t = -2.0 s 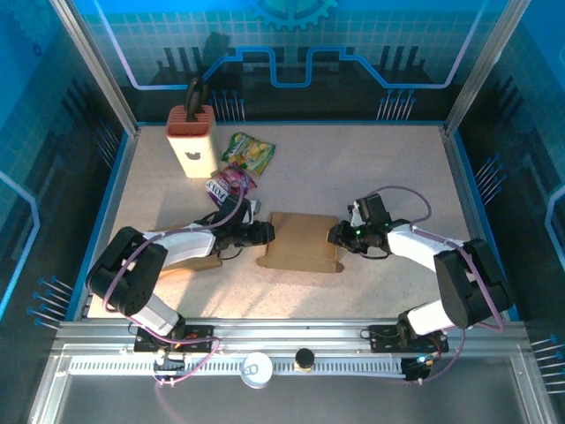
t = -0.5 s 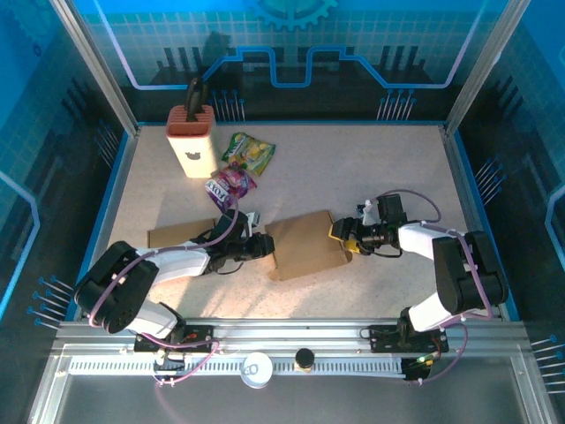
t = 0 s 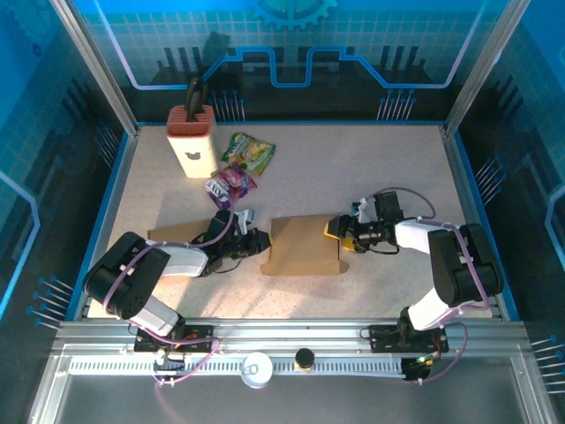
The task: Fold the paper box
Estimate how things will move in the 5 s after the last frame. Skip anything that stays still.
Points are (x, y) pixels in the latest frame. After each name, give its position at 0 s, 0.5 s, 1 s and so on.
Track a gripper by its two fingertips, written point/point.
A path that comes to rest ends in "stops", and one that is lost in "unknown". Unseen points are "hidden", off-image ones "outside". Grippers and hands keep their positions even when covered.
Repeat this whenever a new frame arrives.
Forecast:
brown cardboard box: (305, 244) (304, 241) (311, 235) (318, 230) (316, 230) (312, 233) (307, 240) (307, 245) stops
robot's left gripper: (270, 241)/(271, 241) (261, 244)/(270, 241) (283, 241)/(294, 259) (290, 231)/(298, 253) (295, 229)/(300, 244) (296, 234)/(299, 245) (287, 248)/(292, 260) (291, 248)/(297, 259) (293, 245)/(299, 258) stops
robot's right gripper: (325, 232)/(338, 242) (317, 232)/(321, 238) (326, 221)/(329, 229) (330, 220)/(333, 230) (331, 217)/(333, 228) (338, 209)/(339, 226) (373, 213)/(379, 226) (338, 244)/(351, 255) (337, 229)/(347, 243) (334, 232)/(341, 242) (336, 233)/(342, 241)

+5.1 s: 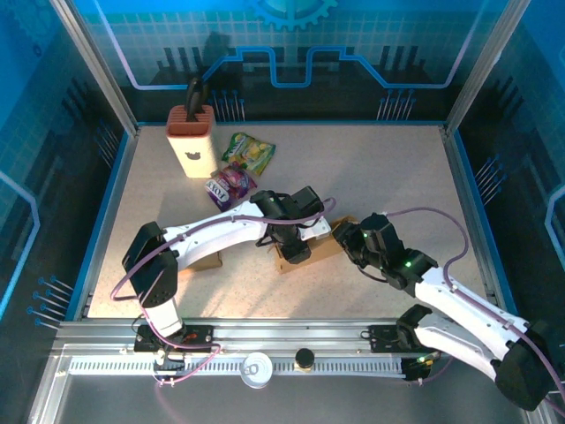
robot's right gripper: (336, 232)/(342, 241) (360, 201)/(370, 206) (342, 216)/(352, 216) (337, 222)/(346, 221) (340, 222)/(346, 221) (341, 220)/(344, 220) (341, 221)/(345, 220) (342, 221)/(346, 220) (343, 222)/(343, 222) (343, 224)/(343, 224) (344, 227)/(344, 227)

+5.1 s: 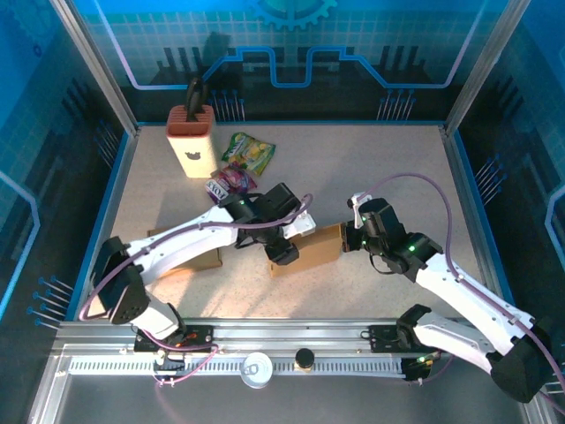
robot's left gripper: (283, 239)/(292, 256) (263, 230)/(275, 242) (249, 242)/(261, 250) (255, 242)/(262, 246) (260, 242)/(262, 243) (264, 241)/(264, 241) (266, 241)/(267, 241) (268, 239)/(268, 239) (267, 238)/(267, 238) (267, 240)/(267, 240) (269, 243)/(269, 243)

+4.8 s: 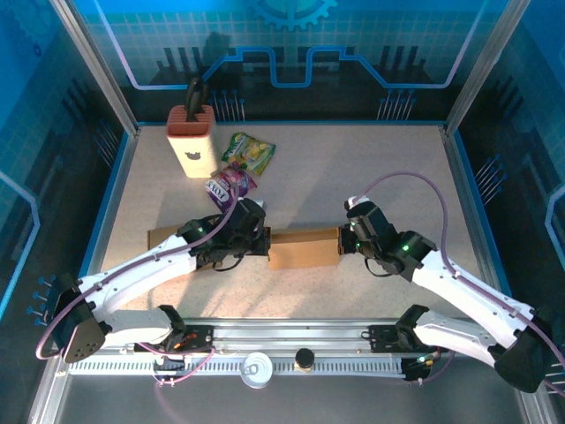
brown cardboard box: (304, 248) (307, 247) (307, 247) (307, 246) (307, 246) (308, 246) (311, 247) (315, 249) (320, 251) (324, 254) (324, 254)
robot's left gripper: (267, 241)/(267, 241) (270, 244)/(271, 244) (270, 245)/(270, 245) (264, 244)/(275, 245) (258, 234)/(273, 232) (267, 242)/(274, 242) (274, 246)/(279, 246) (278, 252)/(283, 254) (284, 265)/(294, 268) (281, 258)/(296, 263) (248, 236)/(268, 236)
robot's right gripper: (343, 231)/(343, 231) (340, 234)/(356, 243) (342, 224)/(346, 244) (342, 231)/(343, 241) (343, 232)/(344, 241) (342, 233)/(344, 241) (340, 229)/(346, 251) (333, 229)/(339, 250) (339, 241)/(347, 263) (341, 251)/(355, 274) (357, 248)/(379, 268)

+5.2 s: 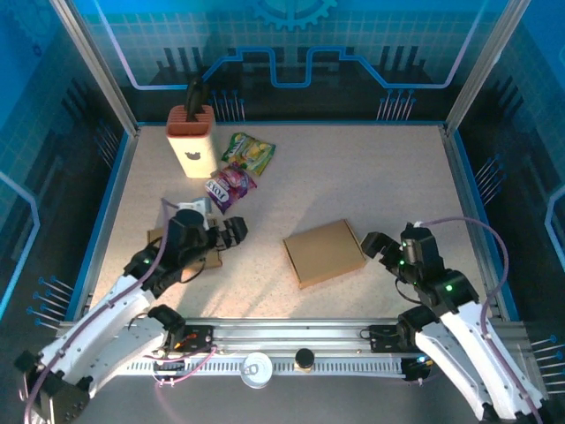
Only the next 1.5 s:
robot's left gripper: (216, 231)/(243, 224) (172, 224)/(200, 211) (167, 228)/(199, 224) (177, 208)/(207, 205)
robot's right gripper: (368, 241)/(393, 257) (396, 217)/(429, 228) (380, 219)/(412, 221) (369, 209)/(400, 206)

